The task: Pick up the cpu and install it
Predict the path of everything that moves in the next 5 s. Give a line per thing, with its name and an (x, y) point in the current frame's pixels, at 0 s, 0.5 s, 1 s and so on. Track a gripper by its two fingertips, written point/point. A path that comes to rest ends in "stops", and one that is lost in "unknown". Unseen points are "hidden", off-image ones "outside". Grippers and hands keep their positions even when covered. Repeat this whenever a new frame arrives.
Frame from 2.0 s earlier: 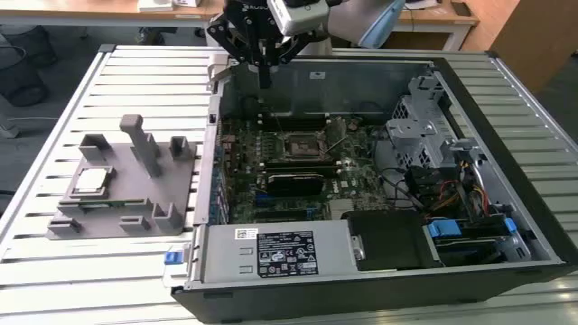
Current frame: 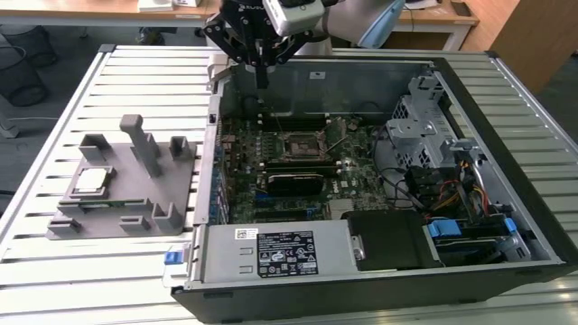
gripper: (264, 89)/(263, 89) (263, 89)/(262, 89) (262, 89)/(261, 89) (260, 89)/(260, 89) (259, 90)/(258, 90) (256, 90)/(255, 90) (253, 90)/(253, 90) (250, 90)/(250, 90) (248, 90)/(248, 90) (246, 90)/(246, 90) (243, 90)/(243, 90)

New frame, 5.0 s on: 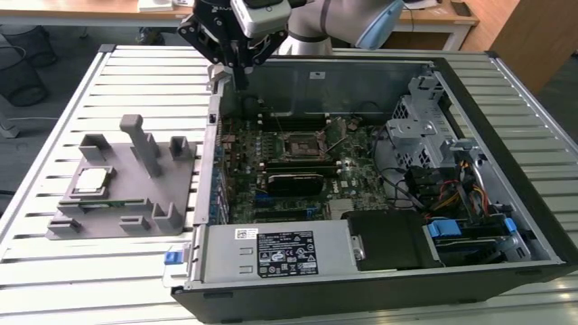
gripper: (243, 90)/(243, 90) (239, 90)/(239, 90) (235, 90)/(235, 90) (231, 90)/(231, 90) (227, 90)/(227, 90) (224, 90)/(224, 90) (220, 91)/(220, 91) (216, 91)/(216, 91) (212, 91)/(212, 91) (208, 91)/(207, 91) (202, 91)/(202, 91)

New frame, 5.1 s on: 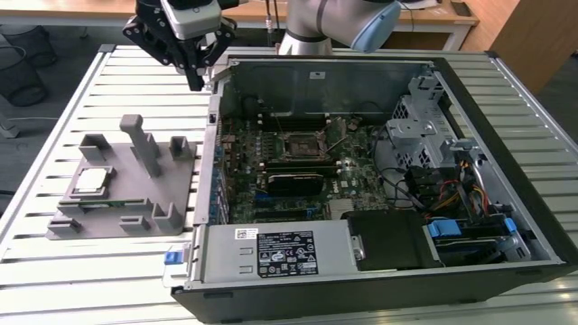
gripper: (201, 91)/(201, 91) (196, 91)/(196, 91) (191, 91)/(191, 91) (188, 92)/(187, 92) (184, 92)/(184, 92) (181, 92)/(180, 92) (176, 92)/(176, 92) (168, 92)/(167, 92) (158, 93)/(157, 93) (144, 94)/(144, 94) (129, 94)/(128, 94)

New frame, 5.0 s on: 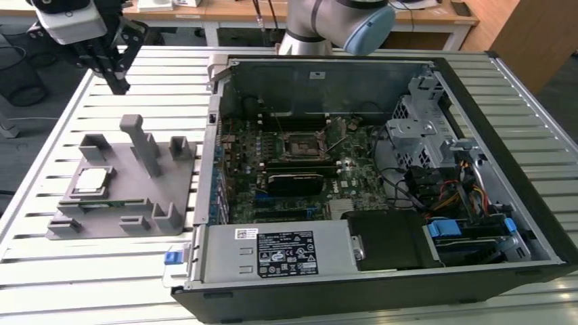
gripper: (129, 94)/(128, 94) (115, 96)/(115, 96) (105, 100)/(104, 100) (93, 104)/(93, 104) (76, 105)/(76, 105) (60, 105)/(60, 105) (50, 105)/(49, 105) (43, 106)/(43, 106) (38, 106)/(38, 106) stops

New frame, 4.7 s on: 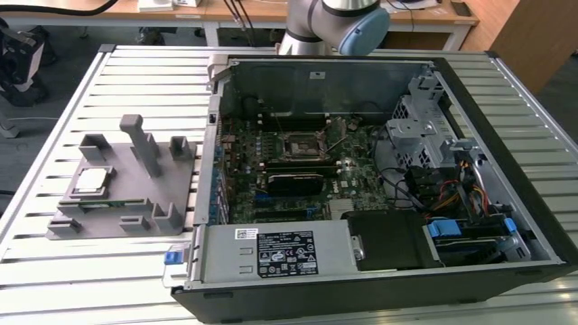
gripper: (37, 106)/(36, 106) (37, 107)/(37, 107) (39, 110)/(39, 110) (42, 115)/(42, 115) (44, 120)/(44, 120) (46, 123)/(45, 123) (49, 127)/(46, 127) (58, 132)/(42, 131) (68, 135)/(37, 134) (74, 138)/(36, 138) (77, 142)/(39, 142)

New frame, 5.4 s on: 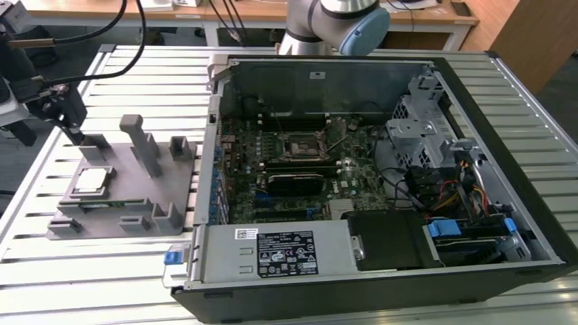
gripper: (81, 144)/(39, 145) (84, 148)/(42, 149) (87, 152)/(45, 153) (89, 155)/(48, 156) (92, 159)/(51, 160) (94, 162)/(54, 163) (96, 165)/(57, 167) (99, 168)/(60, 169) (101, 171)/(63, 172) (102, 174)/(65, 175) (104, 175)/(68, 176)

